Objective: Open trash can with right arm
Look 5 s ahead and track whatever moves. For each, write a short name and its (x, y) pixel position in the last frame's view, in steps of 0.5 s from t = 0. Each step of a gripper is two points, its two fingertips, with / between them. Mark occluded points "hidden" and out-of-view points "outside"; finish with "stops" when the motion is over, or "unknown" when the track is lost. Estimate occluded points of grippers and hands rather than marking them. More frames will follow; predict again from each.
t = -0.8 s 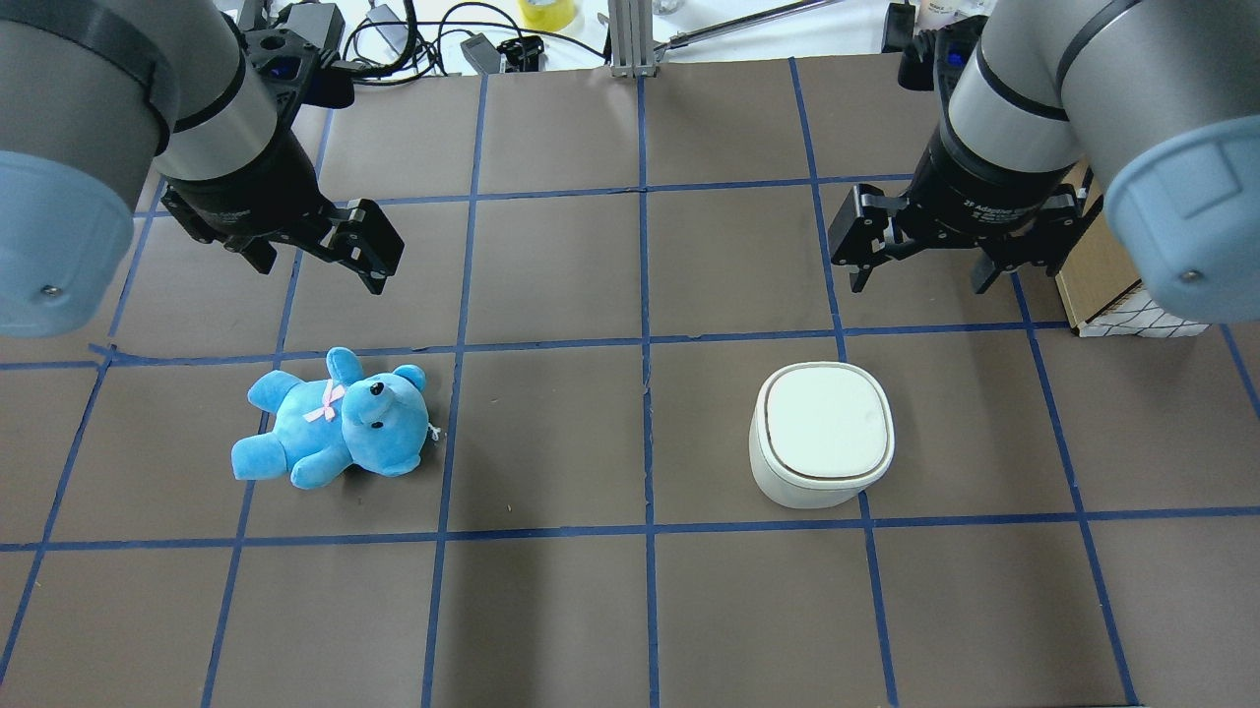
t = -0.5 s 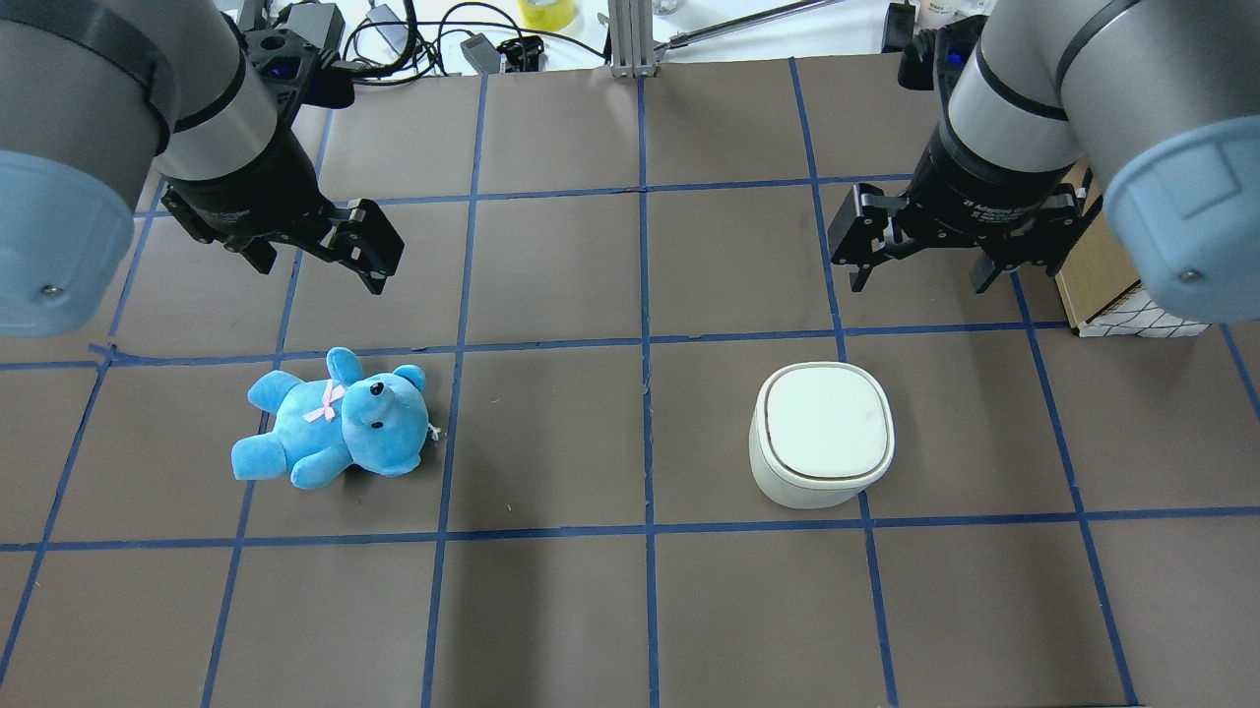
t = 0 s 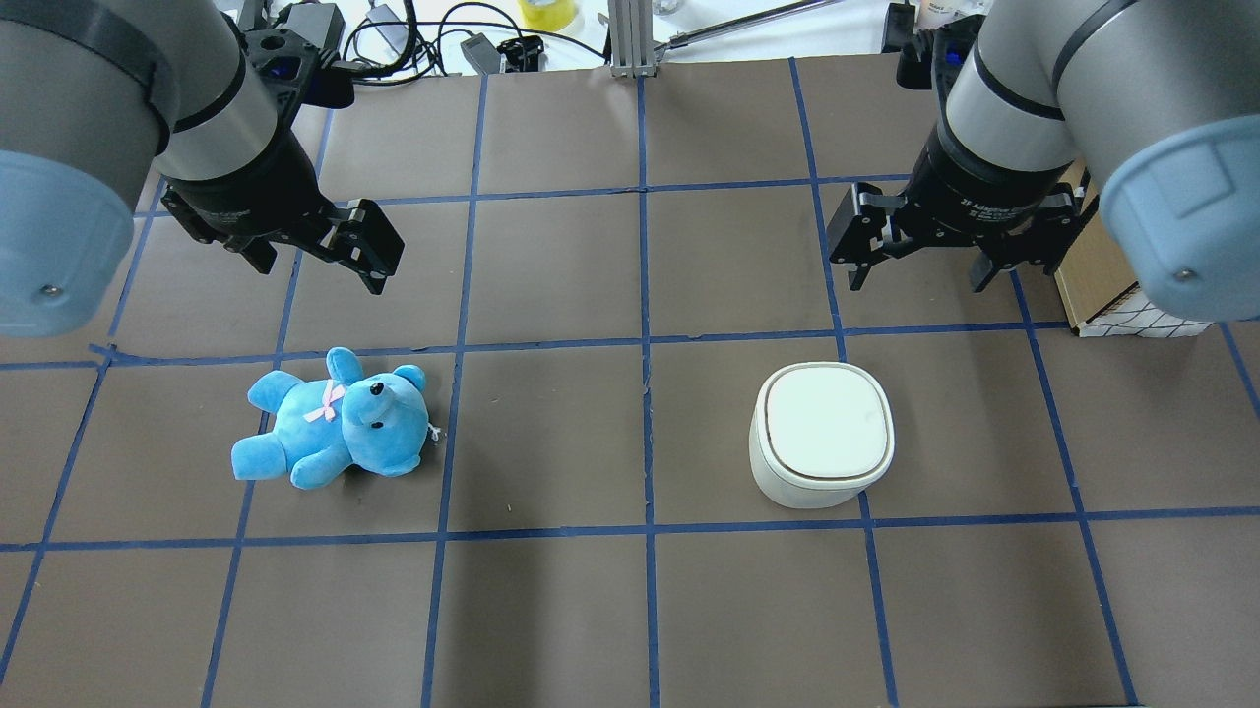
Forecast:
robot's right gripper: (858, 282)/(970, 284) (858, 282)/(971, 285) (859, 287)/(971, 289) (859, 287)/(971, 290) (859, 287)/(971, 289) (859, 285)/(971, 287) (861, 285)/(969, 287) (871, 302)/(944, 303) (889, 350)/(889, 350) (877, 376)/(877, 376) (868, 393)/(868, 393)

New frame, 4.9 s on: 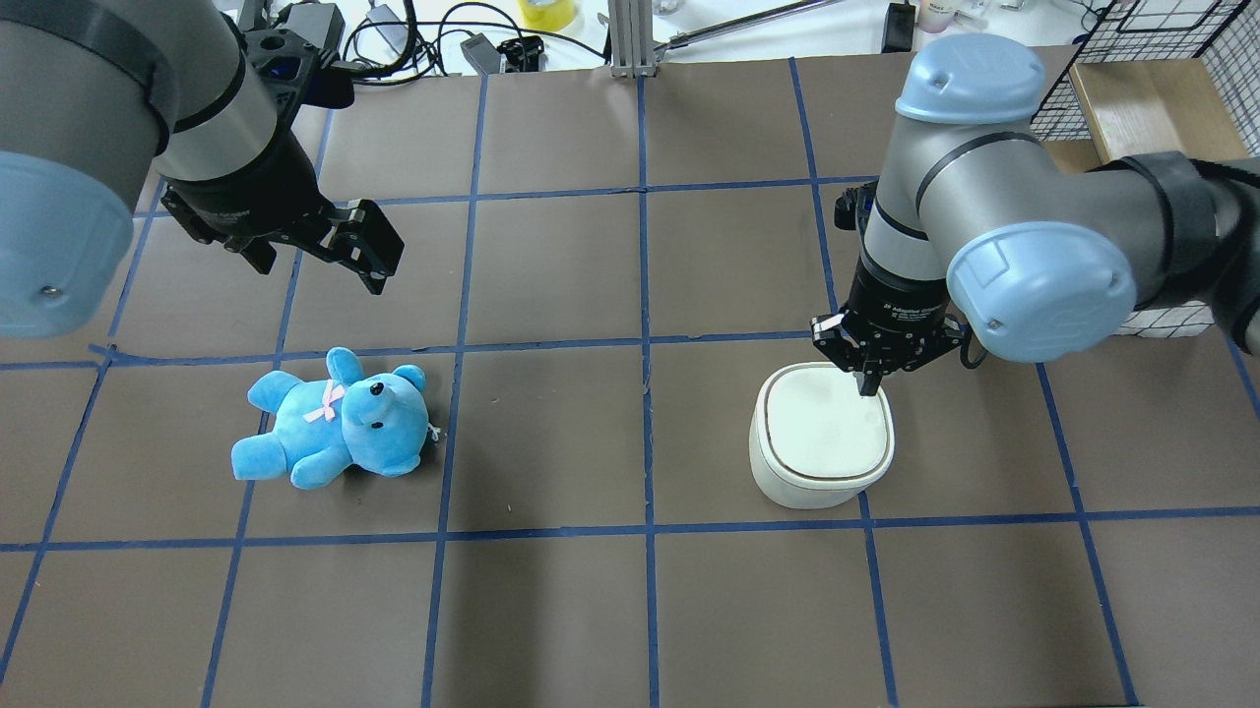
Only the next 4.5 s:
robot's right gripper: (869, 389)/(869, 389) (866, 406)/(866, 406) (865, 412)/(865, 412) (863, 413)/(863, 413) (858, 357)/(879, 358) (843, 277)/(944, 279) (858, 271)/(968, 273) stops

